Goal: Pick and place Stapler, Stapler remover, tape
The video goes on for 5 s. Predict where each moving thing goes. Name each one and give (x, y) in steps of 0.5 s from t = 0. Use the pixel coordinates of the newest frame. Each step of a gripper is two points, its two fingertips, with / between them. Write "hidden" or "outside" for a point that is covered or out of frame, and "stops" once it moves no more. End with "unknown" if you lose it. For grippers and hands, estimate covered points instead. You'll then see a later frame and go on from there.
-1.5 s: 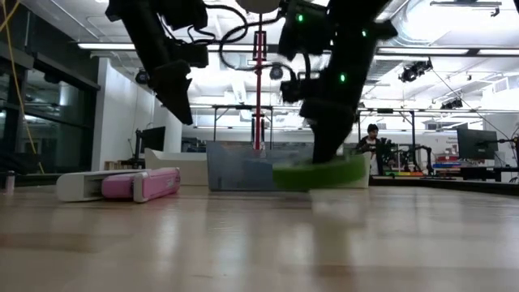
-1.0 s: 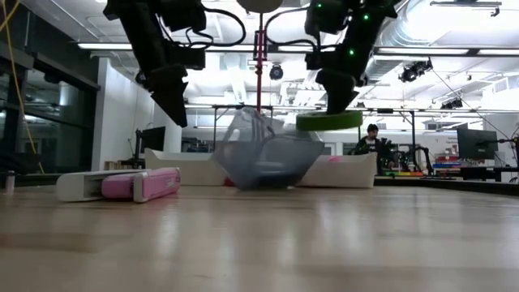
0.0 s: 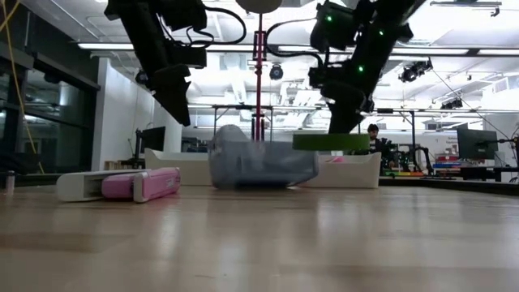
green tape roll: (331, 142) (333, 137) (335, 131) (334, 134) (330, 135) (338, 152) (347, 155) (344, 157) stops
translucent gray bin: (264, 161) (264, 164) (265, 167) (272, 167) stops
robot's left gripper: (183, 122)/(188, 125) (183, 122)/(188, 125) (182, 123)/(187, 125) (183, 122)/(187, 125) (184, 122)/(189, 125) (185, 122)/(190, 124) (185, 122)/(190, 124) (185, 122)/(190, 124) (185, 122)/(190, 124) (169, 127)/(179, 128) (148, 137)/(168, 133)
robot's right gripper: (329, 145)/(331, 144) (319, 154)/(321, 154) (333, 132)/(335, 130) (337, 132)/(340, 130) (334, 133)/(337, 132) (343, 152)/(346, 151) (351, 156)/(355, 156) (346, 155)/(354, 154) (335, 132)/(342, 132) (323, 126)/(329, 125) (322, 126)/(327, 126)

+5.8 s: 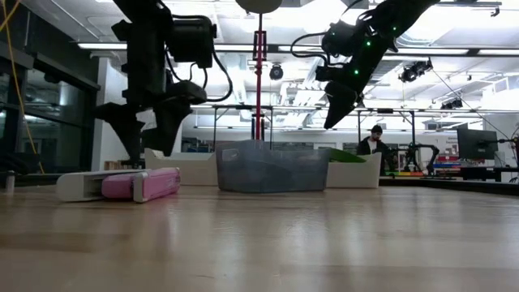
robot's left gripper: (137, 161)/(166, 156) (135, 170)/(167, 166) (150, 176)/(183, 166) (153, 176)/(182, 164) (159, 174)/(189, 160) (174, 173)/(203, 158) (172, 173)/(200, 157) (175, 173)/(202, 159) (167, 174)/(191, 160) (137, 184)/(159, 173) (135, 183)/(152, 176)

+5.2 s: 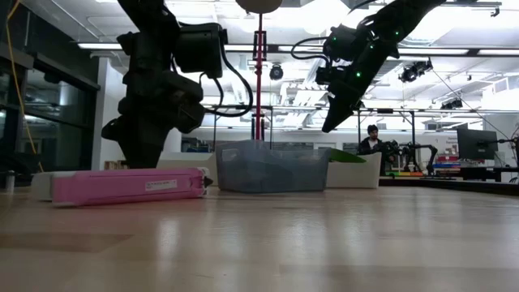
pink and white stapler: (120, 187) (120, 171) (121, 183) (121, 187) (121, 187) (121, 187) (121, 187) (119, 187) (114, 188) (110, 188) (117, 187)
robot's left gripper: (137, 182)/(145, 178) (139, 174)/(144, 172) (150, 165)/(150, 165) (127, 162)/(133, 159) (76, 154)/(88, 161) (48, 139)/(51, 157) (16, 144)/(16, 169) (18, 149)/(19, 173) stops
robot's right gripper: (323, 132)/(325, 132) (323, 132)/(325, 132) (314, 126)/(315, 127) (311, 99)/(302, 104) (281, 107)/(263, 105) (229, 137)/(208, 126) (215, 171)/(197, 161) (201, 188)/(182, 177) (193, 192)/(173, 181) (192, 193)/(178, 185) (197, 198)/(184, 190)

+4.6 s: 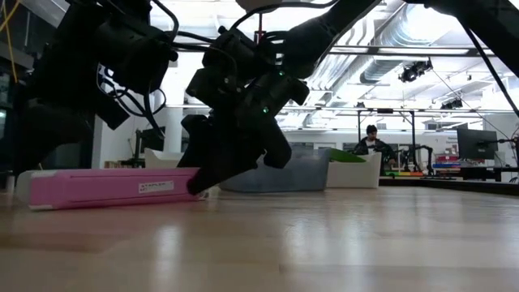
pink and white stapler: (110, 188) (118, 187) (156, 187) (198, 170) (221, 149) (222, 147) (220, 128) (253, 117) (278, 125) (284, 150) (281, 158)
robot's left gripper: (17, 149)/(17, 173) (18, 149)/(18, 173) (24, 148)/(19, 172) (32, 150)/(30, 174) (40, 154)/(42, 176) (125, 107)/(134, 97) (137, 115)/(129, 90) (139, 105)/(117, 79) (145, 82)/(117, 61) (142, 78)/(112, 56) (141, 78)/(111, 55)
robot's right gripper: (194, 194)/(179, 186) (198, 199)/(187, 189) (228, 194)/(214, 187) (264, 169)/(246, 166) (286, 138)/(266, 136) (284, 140)/(266, 137) (270, 120)/(256, 116) (297, 96)/(287, 91) (317, 112)/(307, 108) (321, 140)/(310, 134) (316, 146)/(303, 140)

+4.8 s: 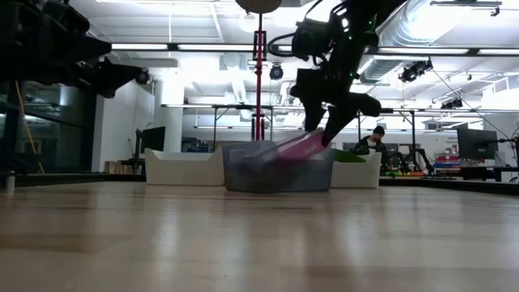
pink and white stapler: (282, 156) (280, 161) (277, 165) (274, 171) (272, 177) stops
robot's left gripper: (141, 78)/(111, 55) (141, 82)/(112, 58) (141, 77)/(111, 51) (140, 81)/(110, 54) (139, 86)/(108, 61) (136, 83)/(103, 53) (143, 89)/(125, 64) (144, 88)/(126, 64) (144, 81)/(126, 56) (143, 89)/(126, 66) (143, 88)/(126, 67)
robot's right gripper: (321, 144)/(308, 139) (314, 157)/(301, 151) (306, 165)/(293, 159) (301, 160)/(288, 151) (303, 133)/(293, 133) (322, 73)/(319, 80) (357, 75)/(360, 87) (368, 80)/(371, 94) (370, 74)/(375, 88) (365, 87)/(373, 98) (365, 81)/(376, 91)

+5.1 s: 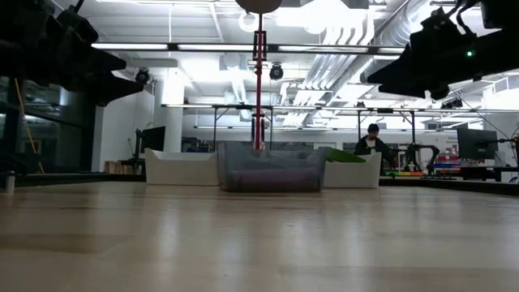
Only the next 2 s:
robot's left gripper: (143, 88)/(126, 66) (143, 88)/(126, 67) (142, 91)/(125, 71) (139, 94)/(114, 76) (138, 101)/(119, 84)
robot's right gripper: (367, 80)/(377, 88) (378, 83)/(378, 97) (395, 104)/(393, 113) (424, 90)/(399, 102) (426, 85)/(401, 103)

